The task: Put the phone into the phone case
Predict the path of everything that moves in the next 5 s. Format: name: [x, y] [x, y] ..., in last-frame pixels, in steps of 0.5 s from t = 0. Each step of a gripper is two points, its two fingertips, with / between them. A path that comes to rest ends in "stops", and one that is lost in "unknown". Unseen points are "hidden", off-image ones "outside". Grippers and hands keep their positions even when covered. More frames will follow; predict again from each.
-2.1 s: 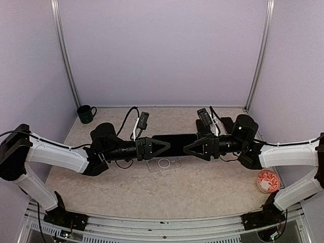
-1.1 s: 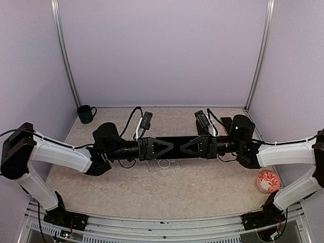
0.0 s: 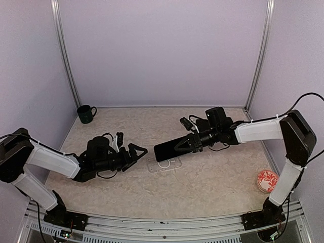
black smartphone: [174, 148] [168, 150] [169, 157] [168, 157] [167, 157] [167, 157] [166, 158] [164, 157] stops
robot's left gripper: [137, 160]/[146, 151] [140, 167]/[150, 157] [145, 166]/[154, 156] [147, 167]/[157, 158] [147, 168]/[157, 158] [149, 167]/[159, 157] [148, 167]/[158, 157] [146, 168]/[156, 159] [152, 166]/[159, 157] [155, 167]/[159, 161] [156, 167]/[160, 162]
robot's right gripper: [176, 148]/[176, 149] [169, 150]/[169, 150] [170, 157]/[170, 158] [170, 158]/[170, 158] [169, 157]/[169, 158] [166, 159]/[167, 159] stops

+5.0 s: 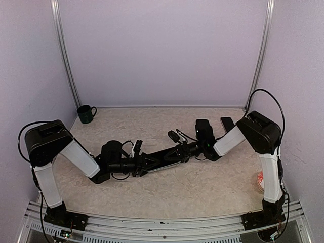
black smartphone: [163, 158] [163, 158] [163, 157] [162, 158] [162, 158] [163, 158] [165, 153] [167, 155] [167, 153] [167, 150] [167, 150]
clear phone case with white ring: [163, 161] [163, 161] [162, 160] [162, 160] [162, 161] [163, 160] [165, 155] [167, 157] [167, 154] [167, 151] [167, 151]
robot's left gripper: [156, 167]/[160, 162] [158, 165]/[160, 161] [158, 165]/[159, 161] [157, 165]/[158, 164] [157, 166]/[158, 164] [158, 165]/[158, 164] [158, 160]/[158, 160] [160, 164]/[160, 164] [161, 162]/[161, 162] [159, 157]/[159, 157] [161, 159]/[160, 159]
robot's right gripper: [165, 159]/[165, 160] [164, 158]/[165, 160] [163, 157]/[165, 159] [164, 158]/[166, 159] [166, 155]/[169, 157] [175, 150]/[178, 151] [185, 149]/[185, 151] [192, 149]/[188, 152] [191, 147]/[188, 149] [193, 146]/[190, 148] [190, 146]/[185, 149]

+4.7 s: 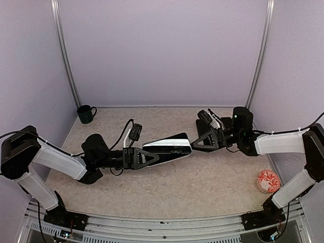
black smartphone: [167, 149] [168, 150] [167, 150] [165, 150] [167, 151] [167, 151] [167, 150] [166, 151] [167, 155] [169, 160] [169, 166]
clear phone case with white ring: [167, 150] [168, 151] [167, 151] [165, 151] [167, 152] [167, 152] [167, 150] [166, 151] [167, 155] [169, 160] [169, 166]
robot's left gripper: [159, 158]/[159, 158] [161, 158]/[161, 158] [162, 159]/[161, 158] [161, 158]/[161, 157] [161, 159]/[161, 158] [161, 158]/[161, 158] [160, 157]/[160, 157] [159, 157]/[159, 157] [160, 159]/[160, 159] [162, 163]/[162, 164] [160, 170]/[160, 171]
robot's right gripper: [194, 145]/[190, 147] [187, 149]/[182, 152] [183, 151]/[181, 152] [181, 148]/[180, 148] [183, 150]/[183, 150] [185, 150]/[184, 151] [190, 146]/[187, 147] [185, 145]/[185, 145] [187, 149]/[186, 149] [187, 144]/[186, 143] [176, 156]/[175, 153]

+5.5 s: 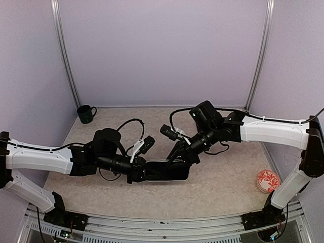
black smartphone: [167, 171] [169, 174] [172, 175] [173, 172] [174, 166] [180, 142] [180, 131] [177, 127] stops
clear phone case with white ring: [167, 171] [169, 174] [172, 175] [173, 172] [174, 166] [180, 143] [180, 131] [178, 127] stops
robot's left gripper: [159, 173]/[160, 175] [158, 169]/[160, 173] [152, 154]/[154, 160] [154, 162]/[157, 166] [153, 158]/[158, 165] [127, 144]/[139, 148] [124, 147]/[135, 148] [121, 149]/[132, 150] stops
robot's right gripper: [167, 167]/[167, 163] [168, 168]/[167, 167] [172, 169]/[172, 168] [173, 166]/[173, 165] [174, 163]/[173, 162] [182, 135]/[183, 135] [181, 124]/[182, 124] [179, 122]/[180, 122] [178, 122]/[179, 123] [178, 123]/[180, 125] [178, 123]/[181, 126]

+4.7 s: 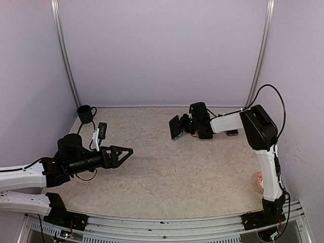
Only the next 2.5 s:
robot's left gripper: [122, 151]/[132, 151] [121, 150]/[132, 150] [121, 150]/[132, 150] [115, 141]/[128, 141] [95, 130]/[113, 128] [77, 125]/[96, 120]
robot's right gripper: [178, 123]/[180, 125] [178, 124]/[181, 126] [182, 127]/[186, 130] [186, 123]/[195, 125] [209, 118]/[226, 117] [234, 132]/[252, 129]

